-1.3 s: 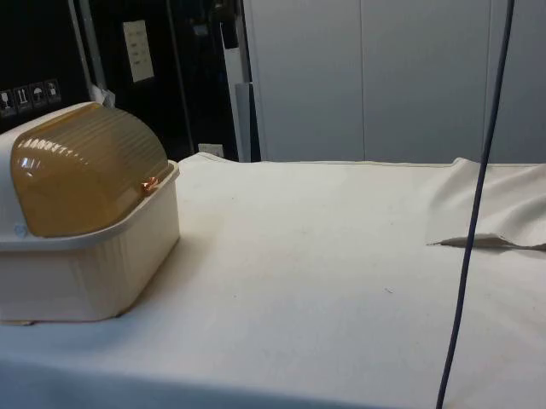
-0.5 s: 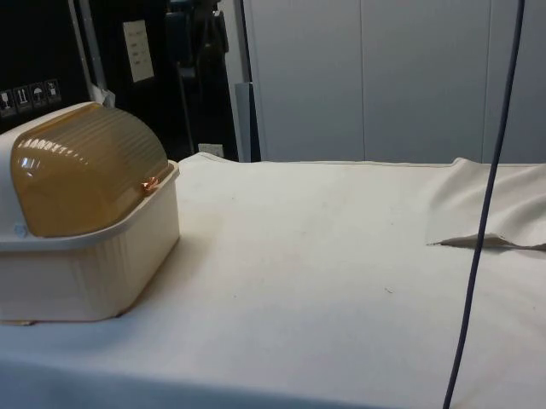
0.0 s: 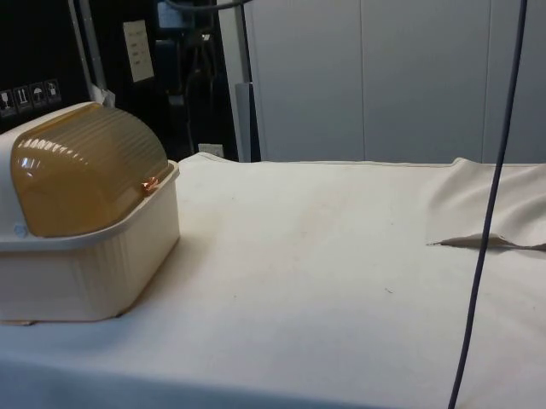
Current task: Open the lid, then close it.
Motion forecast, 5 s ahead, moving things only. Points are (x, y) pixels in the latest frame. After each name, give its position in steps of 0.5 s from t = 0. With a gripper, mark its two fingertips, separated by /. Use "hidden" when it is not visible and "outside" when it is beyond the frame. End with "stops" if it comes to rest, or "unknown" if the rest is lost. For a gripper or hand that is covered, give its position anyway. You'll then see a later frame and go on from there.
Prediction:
translucent amber lid: (88, 170) (88, 170) (88, 170) (88, 170) (88, 170) (88, 170) (88, 170) (88, 170) (87, 170) (77, 167) (72, 161)
black two-finger gripper: (179, 130)/(203, 111) (171, 151)/(195, 131) (163, 171)/(186, 151) (157, 190)/(177, 171) (158, 193)/(168, 184) (155, 194)/(161, 189) (155, 194)/(160, 189) (159, 193)/(164, 188) (158, 192)/(163, 186) (149, 184)/(155, 179) (140, 171)/(145, 166)

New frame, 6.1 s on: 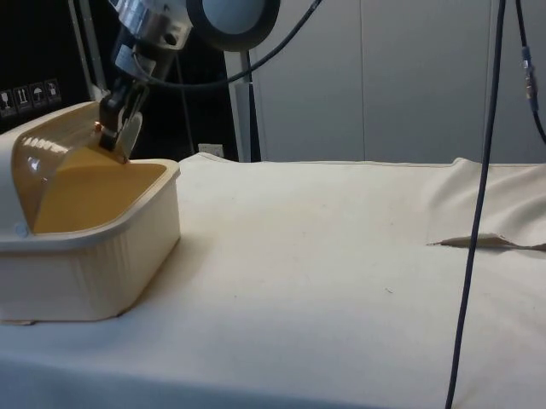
translucent amber lid: (67, 153) (62, 152) (59, 151) stops
black two-finger gripper: (106, 148)/(112, 144) (93, 133)/(99, 129) (81, 116)/(87, 112) (67, 94)/(73, 91) (45, 58)/(51, 55) (26, 28)/(32, 26) (16, 26)/(21, 23) (6, 24)/(10, 21) (0, 32)/(3, 29) (0, 57)/(2, 54) (6, 74)/(9, 71)

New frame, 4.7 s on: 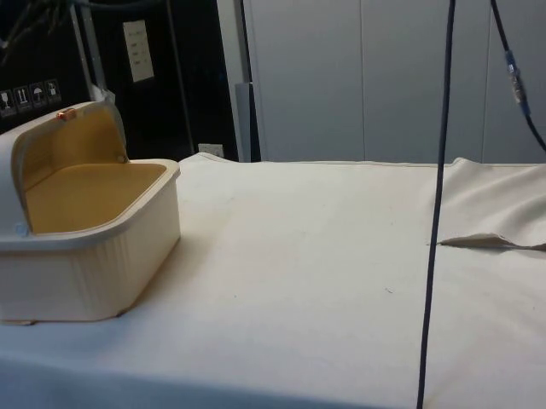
translucent amber lid: (55, 150) (55, 150) (55, 150) (55, 150) (55, 150) (56, 150) (59, 150) (65, 152) (69, 154) (75, 157) (82, 163)
black two-finger gripper: (0, 66)/(2, 64) (10, 79)/(13, 76) (20, 91)/(25, 88) (31, 103)/(37, 100) (43, 108)/(49, 105) (55, 111)/(61, 108) (68, 113)/(74, 110) (81, 118)/(87, 114) (97, 125)/(102, 121) (114, 134)/(119, 130) (132, 147)/(137, 143)

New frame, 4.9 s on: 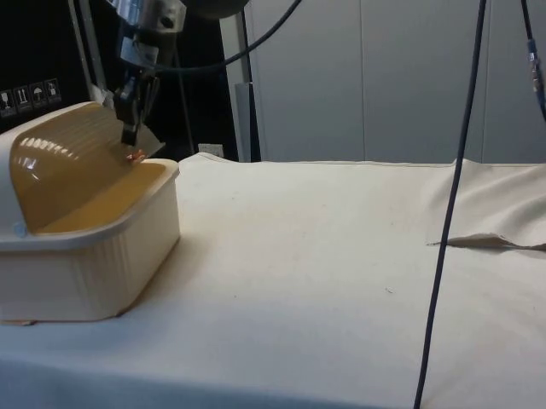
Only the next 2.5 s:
translucent amber lid: (80, 161) (88, 170) stops
black two-finger gripper: (128, 144)/(133, 140) (146, 158)/(151, 154) (164, 172)/(169, 167) (179, 183)/(184, 178) (177, 184)/(185, 176) (175, 186)/(186, 174)

